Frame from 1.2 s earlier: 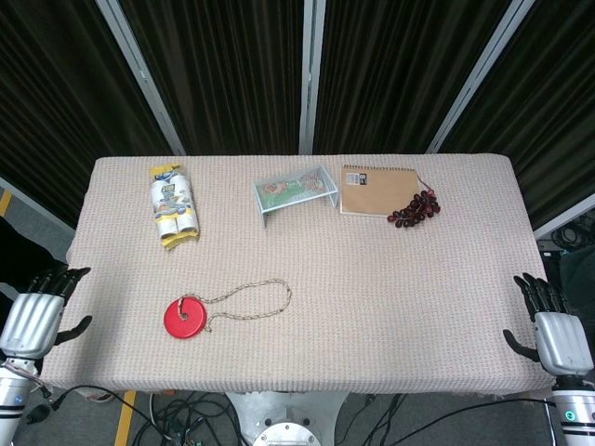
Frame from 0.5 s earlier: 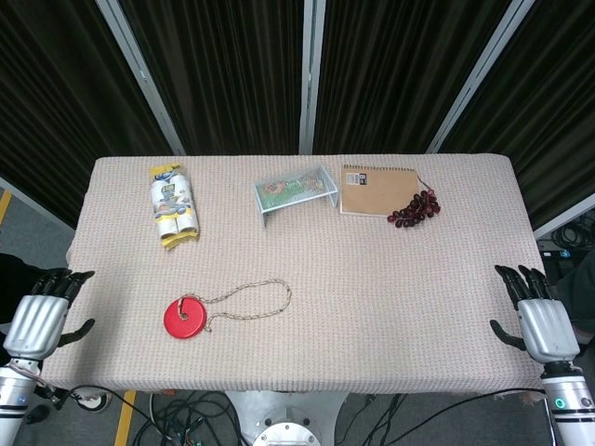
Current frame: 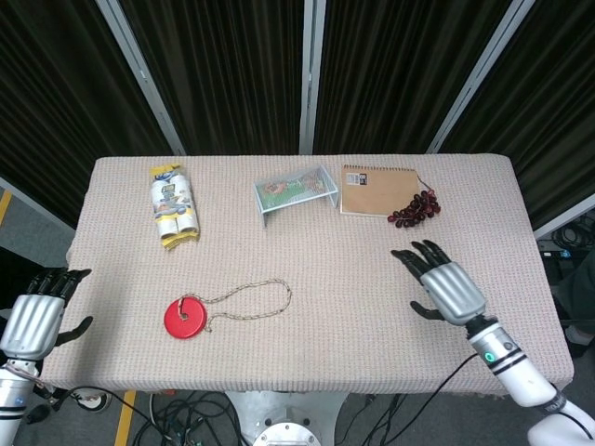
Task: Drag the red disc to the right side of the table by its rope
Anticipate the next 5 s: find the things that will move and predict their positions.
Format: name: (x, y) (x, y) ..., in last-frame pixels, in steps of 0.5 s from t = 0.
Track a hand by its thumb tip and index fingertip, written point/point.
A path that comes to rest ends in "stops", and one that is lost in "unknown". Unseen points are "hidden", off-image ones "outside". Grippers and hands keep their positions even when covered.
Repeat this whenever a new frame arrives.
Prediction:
red disc with rope: (185, 318) (185, 318) (185, 318) (185, 318) (185, 318) (185, 318) (185, 318) (185, 318) (208, 314) (276, 306) (361, 301)
left robot hand: (91, 318)/(90, 270) (79, 319)/(78, 273) (71, 318)/(67, 275) (71, 319)/(67, 277) (73, 321)/(70, 279) (73, 322)/(70, 281) (73, 322)/(70, 282) (72, 322)/(69, 283) (72, 322)/(70, 283) (76, 323)/(76, 284) (82, 325)/(84, 287)
right robot hand: (412, 303)/(391, 252) (321, 312)/(288, 276) (289, 319)/(257, 290) (296, 319)/(264, 291) (301, 316)/(270, 288) (301, 312)/(271, 286) (300, 305)/(276, 282) (300, 299)/(293, 292) (325, 290)/(319, 284) (405, 283)/(399, 277) (509, 284)/(505, 278)

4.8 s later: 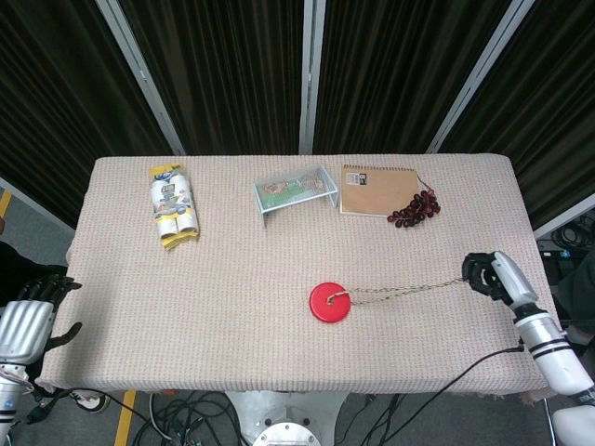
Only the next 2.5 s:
red disc with rope: (330, 302) (404, 299) (446, 297) stops
right robot hand: (472, 284)/(467, 278) (528, 283)/(523, 278) outside (478, 267)/(472, 253) (444, 292)/(439, 251) (459, 306)/(461, 241)

